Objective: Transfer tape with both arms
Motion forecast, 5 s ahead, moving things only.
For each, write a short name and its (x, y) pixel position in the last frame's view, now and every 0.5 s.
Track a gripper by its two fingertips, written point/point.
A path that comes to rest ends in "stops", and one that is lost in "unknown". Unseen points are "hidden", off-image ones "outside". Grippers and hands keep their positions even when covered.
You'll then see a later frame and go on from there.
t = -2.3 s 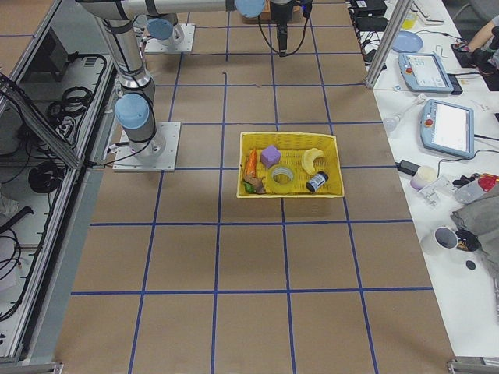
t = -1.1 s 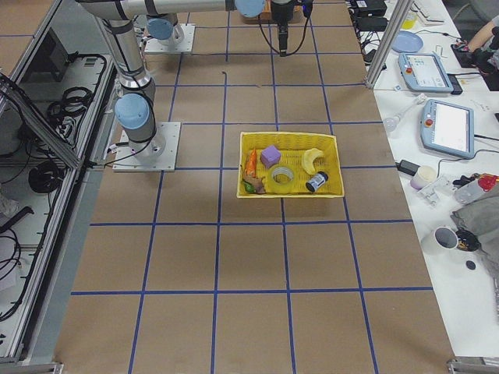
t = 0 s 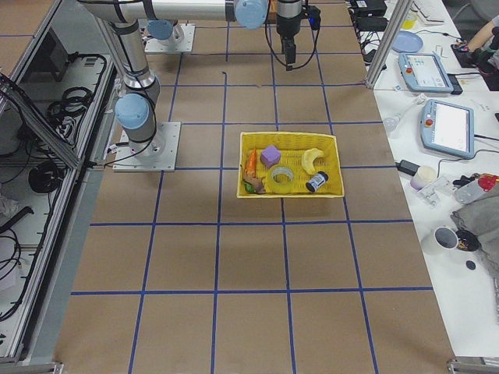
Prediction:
yellow tape roll: (281, 179) (281, 179) (281, 179) (281, 179) (281, 179) (281, 179) (288, 158) (302, 122) (302, 97) (290, 82) (279, 67)
robot's right gripper: (285, 55)/(289, 70) (287, 75)/(296, 91) (288, 106)/(302, 123) (291, 142)/(306, 158) (287, 168)/(304, 182) (284, 177)/(294, 185) (296, 176)/(301, 179) (315, 136)/(319, 139) (310, 88)/(312, 91) (296, 73)/(297, 76) (283, 67)/(284, 70)

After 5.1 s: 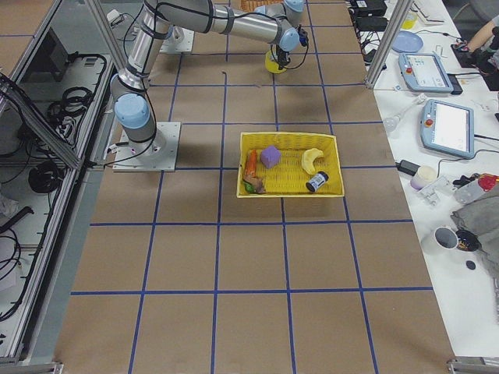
yellow tape roll: (276, 62) (283, 66) (291, 71) (304, 79) (309, 82) (309, 82) (309, 82) (309, 82) (309, 82) (309, 82) (310, 68)
robot's left gripper: outside outside outside outside outside outside/(273, 1) (295, 8)/(298, 16) (307, 38)/(311, 44) (311, 58)/(315, 64) (308, 71)/(312, 78) (309, 76)/(311, 79)
robot's right gripper: (279, 66)/(281, 69) (278, 68)/(279, 71) (298, 75)/(299, 78) (311, 81)/(312, 85) (312, 78)/(316, 86) (307, 56)/(314, 69) (292, 55)/(296, 69) (274, 54)/(276, 69) stops

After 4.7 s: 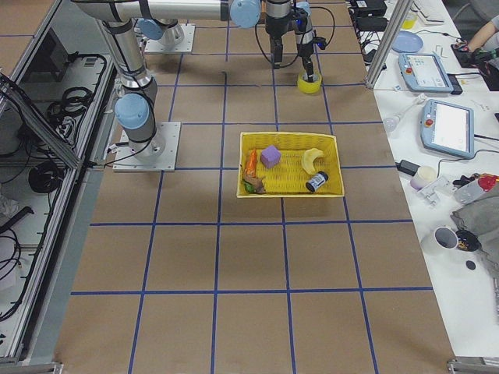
yellow tape roll: (309, 82) (311, 58) (314, 35) (316, 22) hidden hidden hidden hidden hidden (270, 6) (270, 6)
robot's left gripper: (308, 73)/(311, 79) (311, 75)/(312, 77) (315, 48)/(316, 49) outside/(307, 1) outside outside outside outside outside outside outside/(267, 1)

